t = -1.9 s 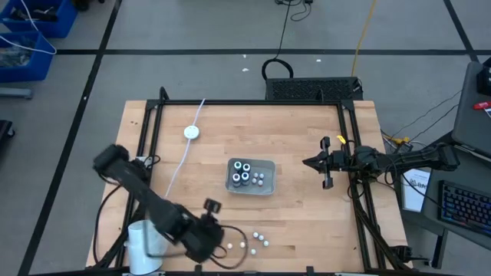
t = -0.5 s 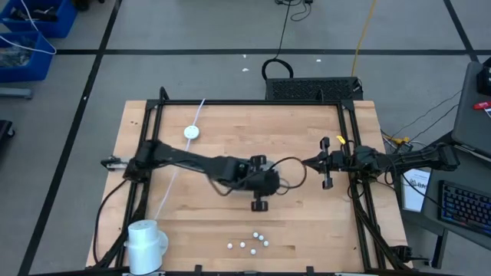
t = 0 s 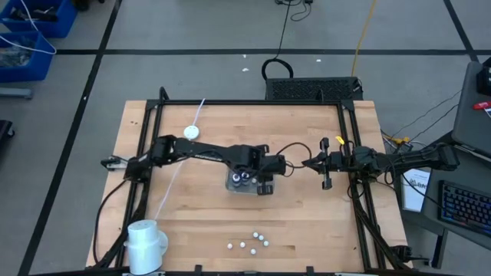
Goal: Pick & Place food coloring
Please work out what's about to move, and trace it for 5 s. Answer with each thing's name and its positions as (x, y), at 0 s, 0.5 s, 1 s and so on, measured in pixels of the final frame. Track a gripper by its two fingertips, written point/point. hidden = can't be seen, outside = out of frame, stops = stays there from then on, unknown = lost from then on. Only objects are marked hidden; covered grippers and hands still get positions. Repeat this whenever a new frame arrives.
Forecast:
robot's left gripper: (270, 170)/(271, 173) (268, 173)/(268, 176) (268, 173)/(268, 176) (271, 173)/(271, 179) (251, 157)/(251, 163) (214, 161)/(214, 161) (207, 164)/(207, 164) stops
robot's right gripper: (302, 163)/(302, 163) (302, 163)/(302, 163) (302, 163)/(302, 163) (302, 163)/(302, 163) (302, 163)/(302, 163) (301, 164)/(301, 164) (301, 164)/(301, 164) (301, 165)/(301, 165) (300, 165)/(300, 165) (297, 167)/(297, 167) (268, 219)/(268, 219)

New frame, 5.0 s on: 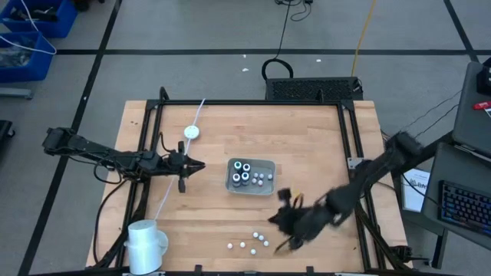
small white-capped food coloring bottle: (266, 243) hidden hidden hidden hidden hidden hidden hidden (285, 198) (286, 186) (287, 173)
robot's right gripper: (268, 219)/(268, 219) (268, 247)/(268, 247) (264, 257)/(263, 250) (266, 252)/(265, 242) (266, 250)/(265, 240) (263, 250)/(263, 241) (265, 249)/(264, 246) (267, 237)/(267, 234) (284, 199)/(284, 196) (285, 187)/(285, 184) (287, 173)/(287, 170)

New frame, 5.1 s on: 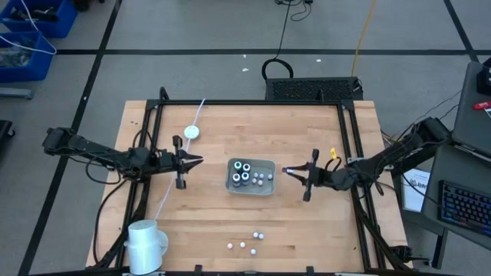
small white-capped food coloring bottle: (287, 170) (285, 168) (280, 166) (266, 170) (256, 175) (257, 175) (257, 175) hidden hidden hidden hidden
robot's right gripper: (286, 171)/(287, 168) (285, 171)/(286, 168) (283, 166)/(284, 163) (264, 168)/(265, 166) (258, 171)/(259, 169) (261, 171)/(262, 168) (262, 171)/(263, 169) (262, 171)/(263, 169) (262, 172)/(262, 169) (262, 173)/(263, 168) (262, 170)/(263, 165)

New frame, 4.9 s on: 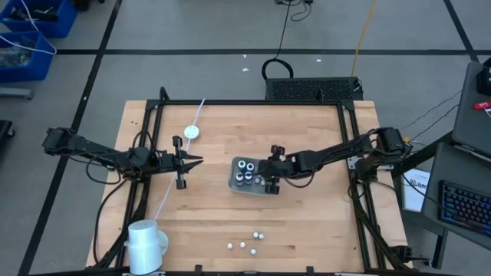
robot's left gripper: (204, 158)/(204, 160) (204, 158)/(204, 160) (204, 158)/(204, 160) (204, 155)/(205, 158) (204, 152)/(204, 155) (220, 180)/(219, 183) (231, 236)/(230, 240) (235, 240)/(231, 255) (234, 240)/(230, 254) (234, 241)/(231, 252) (235, 242)/(233, 249)
robot's right gripper: (262, 172)/(263, 166) (273, 174)/(273, 170) (302, 166)/(302, 166) (310, 164)/(310, 164) (309, 165)/(309, 165) stops

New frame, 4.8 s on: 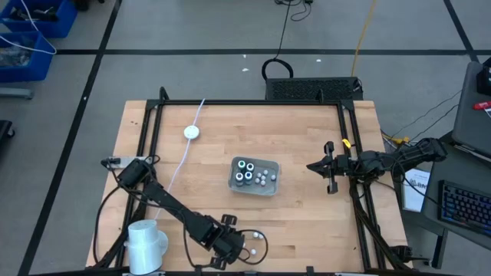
white-capped orange food coloring bottle: hidden hidden hidden (201, 189) (206, 178) hidden hidden hidden hidden hidden hidden
robot's left gripper: (235, 241)/(233, 250) (230, 246)/(229, 249) (221, 214)/(219, 218) (203, 188)/(203, 192) (208, 176)/(208, 179) (251, 172)/(251, 175) (271, 168)/(271, 171) stops

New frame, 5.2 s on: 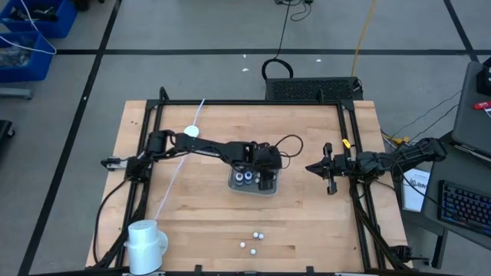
robot's left gripper: (275, 165)/(275, 173) (247, 161)/(246, 170) (206, 159)/(206, 160) (195, 154)/(195, 154) (194, 155)/(194, 155) (196, 160)/(196, 161) (196, 158)/(196, 158) stops
robot's right gripper: (306, 168)/(306, 168) (306, 168)/(306, 168) (305, 161)/(305, 161) (304, 166)/(304, 166) (304, 166)/(304, 166) (306, 163)/(306, 163) (305, 164)/(305, 164) (296, 175)/(296, 175) (259, 210)/(259, 210) (255, 224)/(255, 224) (261, 234)/(261, 234)

